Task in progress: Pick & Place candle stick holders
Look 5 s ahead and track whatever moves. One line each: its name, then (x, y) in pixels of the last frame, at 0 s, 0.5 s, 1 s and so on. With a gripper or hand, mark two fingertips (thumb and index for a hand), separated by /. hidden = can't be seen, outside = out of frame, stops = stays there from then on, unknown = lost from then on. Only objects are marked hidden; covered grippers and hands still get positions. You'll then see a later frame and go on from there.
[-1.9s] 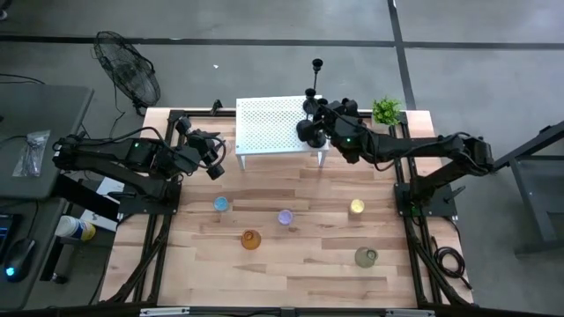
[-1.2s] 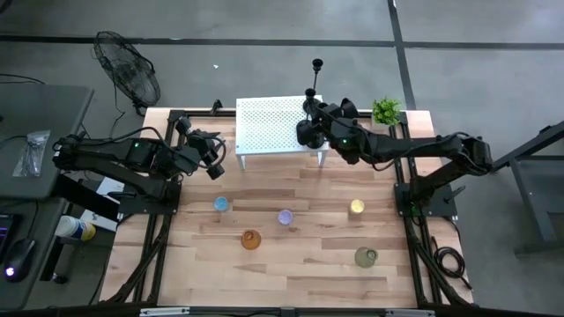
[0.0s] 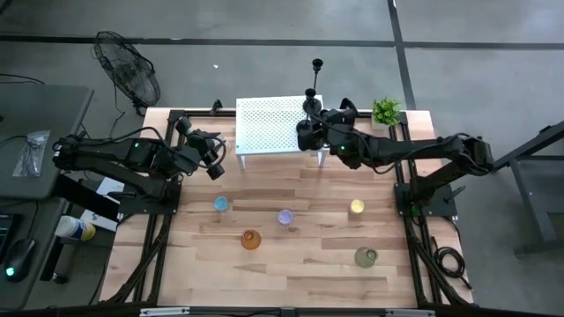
short black candlestick holder: (316, 129) (316, 129) (316, 129) (316, 129) (316, 129) (317, 130) (330, 139) (324, 131) (325, 134) (320, 131) (319, 131)
hand on the left: outside outside outside outside (15, 55)/(12, 61) outside outside outside (167, 4)/(167, 11) (173, 30)/(172, 39) (165, 69)/(162, 76)

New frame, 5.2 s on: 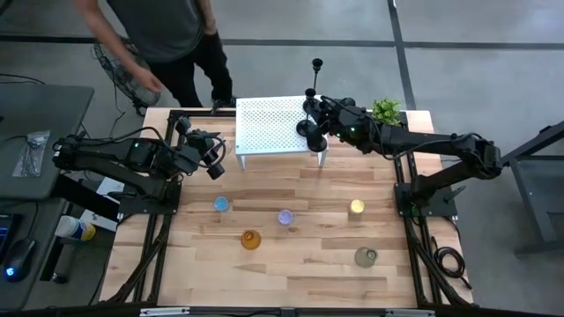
robot's right gripper: (310, 111)/(312, 110) (310, 112)/(311, 110) (307, 114)/(314, 109) (307, 117)/(314, 111) (307, 117)/(313, 112) (306, 122)/(313, 117) (308, 124)/(316, 117) (311, 128)/(322, 119) (320, 141)/(330, 132) (326, 156)/(329, 150) (323, 159)/(323, 157)

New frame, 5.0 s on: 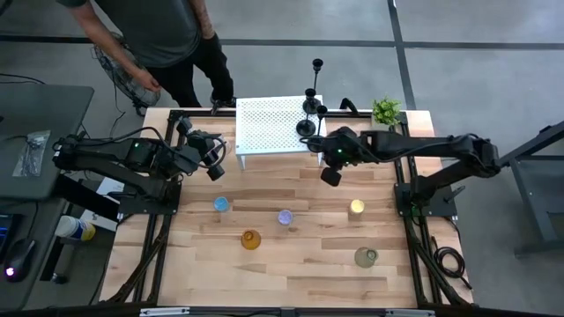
hand on the left: (159, 85)/(157, 92) (160, 85)/(157, 92) (160, 85)/(157, 92) (161, 86)/(158, 92) (162, 86)/(159, 92) (162, 86)/(159, 92) (162, 86)/(159, 92) (166, 79)/(164, 86) (209, 55)/(205, 68) outside outside
robot's right gripper: (323, 159)/(323, 157) (319, 155)/(320, 153) (318, 151)/(319, 149) (317, 146)/(318, 144) (324, 150)/(325, 148) (342, 178)/(343, 176) (361, 211)/(362, 210) (382, 243)/(383, 241) (391, 264)/(396, 254) (381, 264)/(389, 251) (382, 257)/(393, 247)

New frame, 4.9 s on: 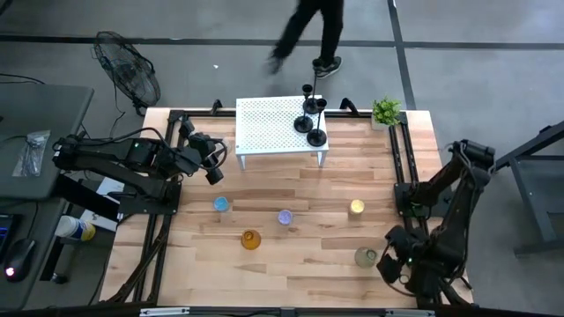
robot's right gripper: (382, 258)/(393, 248) (376, 256)/(390, 248) (371, 259)/(384, 252) (373, 269)/(382, 257) (366, 262)/(376, 251) (355, 254)/(365, 242) (354, 254)/(362, 246) (354, 250)/(359, 246) (343, 237)/(348, 233) (328, 224)/(333, 220) (308, 208)/(312, 204)

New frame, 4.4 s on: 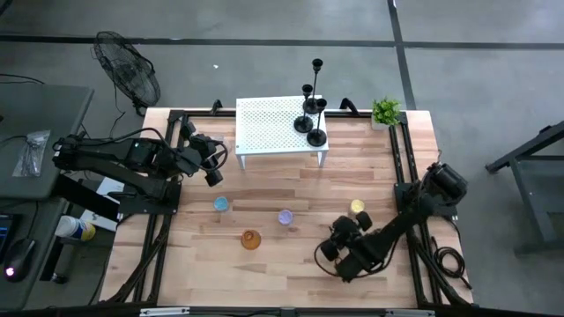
robot's left gripper: (223, 142)/(227, 149) (223, 142)/(227, 149) (223, 141)/(226, 148) (223, 141)/(226, 148) (223, 142)/(226, 148) (223, 143)/(227, 150) (223, 148)/(227, 154) (215, 139)/(220, 143) (211, 135)/(217, 137) (228, 147)/(231, 151) (213, 138)/(218, 140)
robot's right gripper: (331, 227)/(336, 223) (312, 212)/(317, 208) (291, 197)/(294, 192) (284, 196)/(286, 190) (284, 198)/(286, 189) (286, 197)/(289, 185) (307, 202)/(311, 189) (341, 201)/(348, 190) (353, 195)/(361, 185) (367, 196)/(375, 185) (370, 197)/(377, 185)

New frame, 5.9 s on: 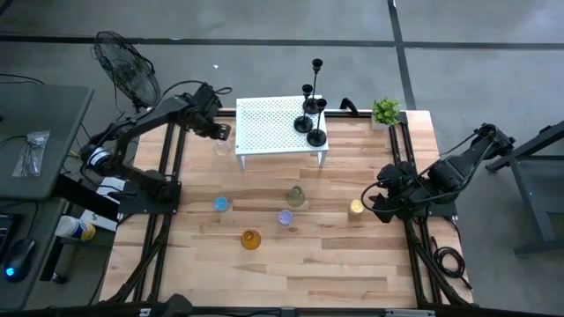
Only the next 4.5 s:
clear glass candle holder: (222, 146) (223, 146) (223, 147) (217, 129) (232, 106) (263, 100) (280, 101) (286, 101) stops
robot's left gripper: (215, 134)/(220, 135) (217, 137)/(220, 138) (218, 140)/(219, 140) (208, 127)/(209, 127) (220, 96)/(221, 96) (255, 89)/(256, 90) (278, 93)/(278, 94) stops

